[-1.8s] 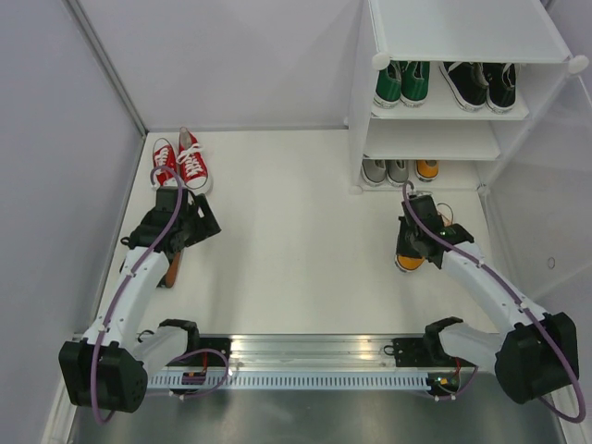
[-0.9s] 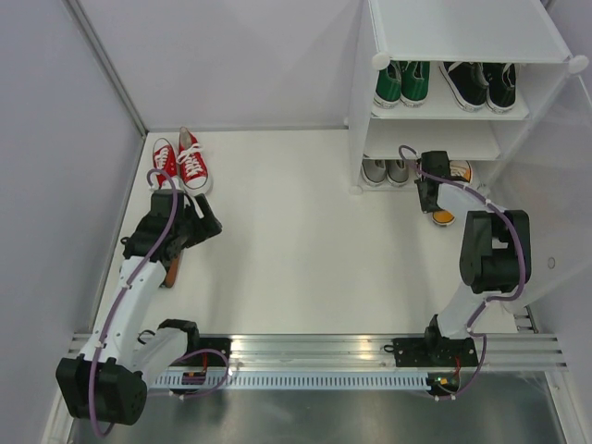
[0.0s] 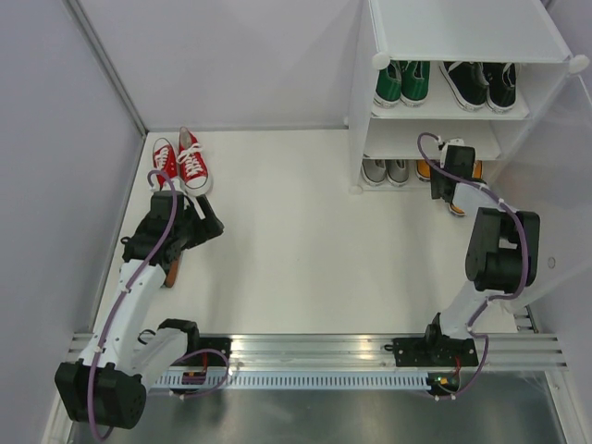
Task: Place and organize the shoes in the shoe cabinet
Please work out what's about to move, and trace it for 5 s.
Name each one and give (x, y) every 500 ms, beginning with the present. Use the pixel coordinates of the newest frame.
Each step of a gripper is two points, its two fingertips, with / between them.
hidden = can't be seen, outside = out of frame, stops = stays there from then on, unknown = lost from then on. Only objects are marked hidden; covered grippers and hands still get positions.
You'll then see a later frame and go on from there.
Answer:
orange sneaker: (467, 184) (462, 184) (462, 184) (461, 182) (455, 172) (451, 163) (450, 159) stops
translucent cabinet door: (546, 199) (546, 199) (547, 199) (552, 199) (554, 199) (554, 199) (555, 199) (559, 198) stops
robot's right gripper: (442, 192)/(462, 190) (464, 193)/(482, 209) (462, 202)/(470, 219) (470, 202)/(471, 202) (464, 188)/(464, 188) (457, 176)/(457, 176) (458, 171)/(458, 172) (459, 168)/(459, 168) (458, 165)/(460, 174) (461, 173)/(464, 183) (463, 169)/(478, 185)

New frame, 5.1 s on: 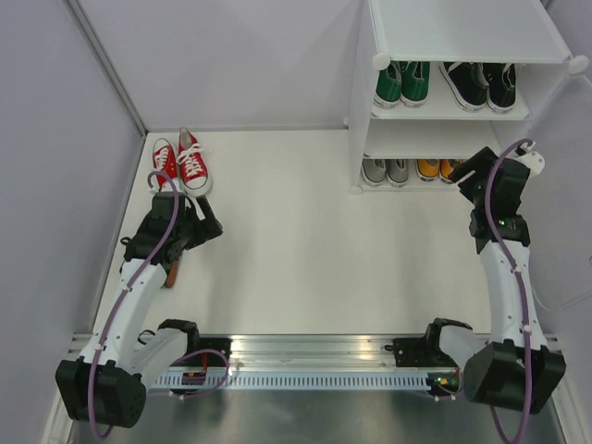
all-black shoe: (166, 250) (166, 250) (166, 250) (176, 250) (192, 249) (192, 249) (200, 251) (226, 252) (235, 257) stops
robot's left gripper: (192, 237)/(220, 226) (188, 234)/(212, 223) (156, 248)/(182, 229) (180, 254)/(207, 241) (193, 250)/(219, 237) (177, 261)/(200, 247) (203, 262)/(225, 254) (272, 255)/(293, 250) (243, 240)/(268, 230) (181, 249)/(206, 234) (171, 255)/(197, 239)
robot's right gripper: (458, 166)/(478, 184) (408, 179)/(438, 187) (375, 207)/(404, 203) (372, 215)/(400, 210) (371, 216)/(400, 210) (371, 218)/(399, 212) (369, 221)/(396, 215) (361, 226)/(386, 219) (324, 257)/(342, 244) (277, 244)/(287, 229) (267, 249)/(270, 244)

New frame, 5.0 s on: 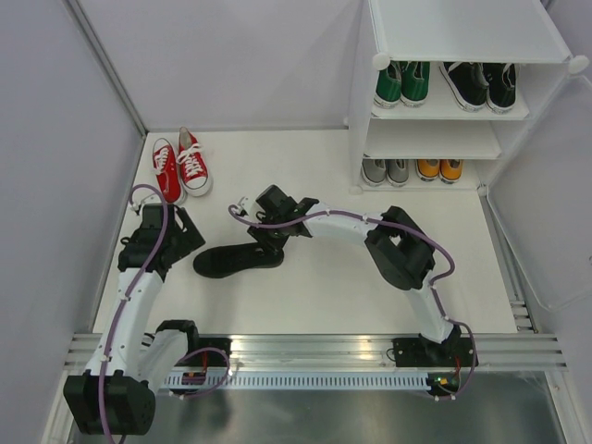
all-black shoe: (238, 259) (307, 249) (391, 211) (425, 167) (439, 140) (446, 133) (446, 133) (446, 133) (446, 132) (448, 127) (461, 123)
robot's left gripper: (171, 255)/(197, 239) (170, 253)/(196, 237) (172, 252)/(198, 237) (174, 253)/(201, 238) (178, 252)/(205, 238) (178, 252)/(205, 238) (180, 251)/(207, 238) (180, 251)/(207, 237) (182, 249)/(209, 236) stops
robot's right gripper: (266, 251)/(270, 244) (332, 251)/(332, 251) (423, 225)/(423, 225) (449, 198)/(449, 198) (458, 163)/(458, 163) (454, 153)/(466, 160) (456, 139)/(476, 152) (440, 149)/(462, 158) (430, 157)/(455, 164) (437, 149)/(460, 153) (456, 143)/(477, 148)

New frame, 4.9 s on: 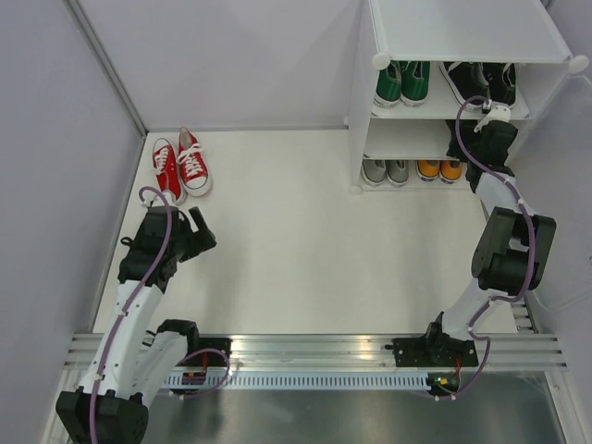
all-black shoe: (460, 123) (472, 121) stops
all-black shoe: hidden hidden hidden hidden hidden hidden (148, 242) (148, 242) (150, 243) (152, 244) (195, 240)
robot's left gripper: (185, 248)/(212, 236) (185, 248)/(212, 236) (185, 248)/(212, 236) (185, 247)/(213, 235) (184, 247)/(212, 236) (183, 248)/(212, 235) (168, 251)/(197, 235) (137, 256)/(159, 234) (133, 255)/(154, 234) (150, 250)/(162, 239) (209, 245)/(210, 245)
robot's right gripper: (454, 143)/(475, 147) (464, 140)/(486, 144) (467, 147)/(490, 155) (475, 146)/(484, 150) (477, 139)/(486, 144) (468, 152)/(494, 168) (391, 200)/(419, 208) (356, 237)/(382, 235) (354, 243)/(379, 240) (355, 243)/(380, 240) (357, 240)/(382, 236)

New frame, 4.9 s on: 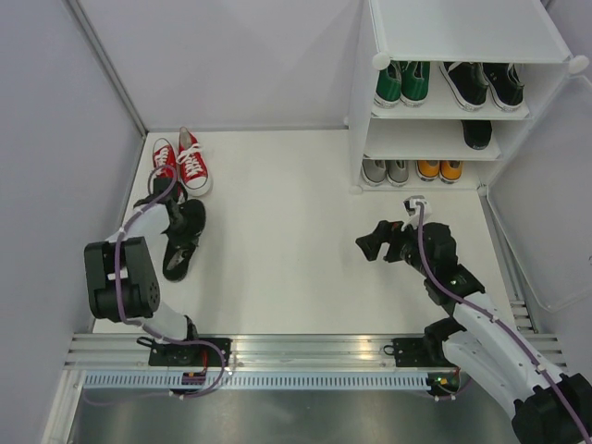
all-black shoe: (184, 240) (277, 240) (323, 240) (323, 240) (323, 240) (323, 240) (323, 241) (390, 227) (434, 191) (436, 162) (429, 150)
robot's left gripper: (197, 246)/(197, 245) (293, 242)/(294, 242) (329, 241)/(346, 232) (292, 211)/(319, 201) (190, 234)/(219, 219) (176, 247)/(207, 234) stops
robot's right gripper: (357, 240)/(381, 236) (358, 242)/(383, 238) (358, 250)/(383, 245) (337, 251)/(363, 245) (306, 257)/(328, 252) (297, 260)/(311, 257) (316, 261)/(316, 261) (369, 244)/(369, 244) (430, 211)/(430, 211) (420, 171)/(420, 171) (416, 162)/(416, 162)

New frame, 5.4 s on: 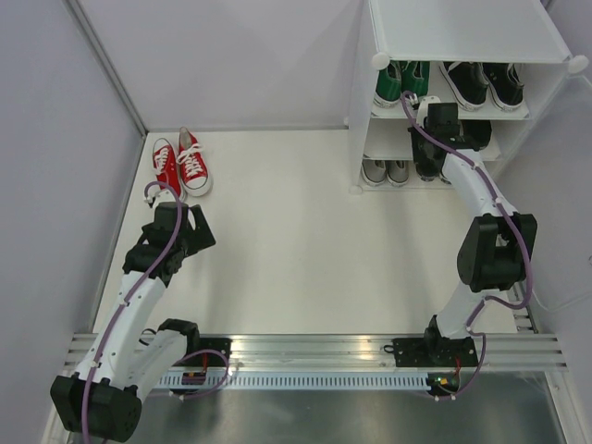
all-black shoe: (427, 140) (427, 139) (428, 141) (427, 141) (427, 141) (427, 141) (436, 133) (443, 126) (445, 125) stops
robot's right gripper: (420, 154)/(420, 154) (411, 153)/(433, 148) (423, 133)/(450, 131) (422, 143)/(457, 143) (425, 169)/(457, 174) (422, 164)/(443, 166) (430, 157)/(452, 159) (439, 149)/(460, 152) (442, 142)/(463, 146) stops

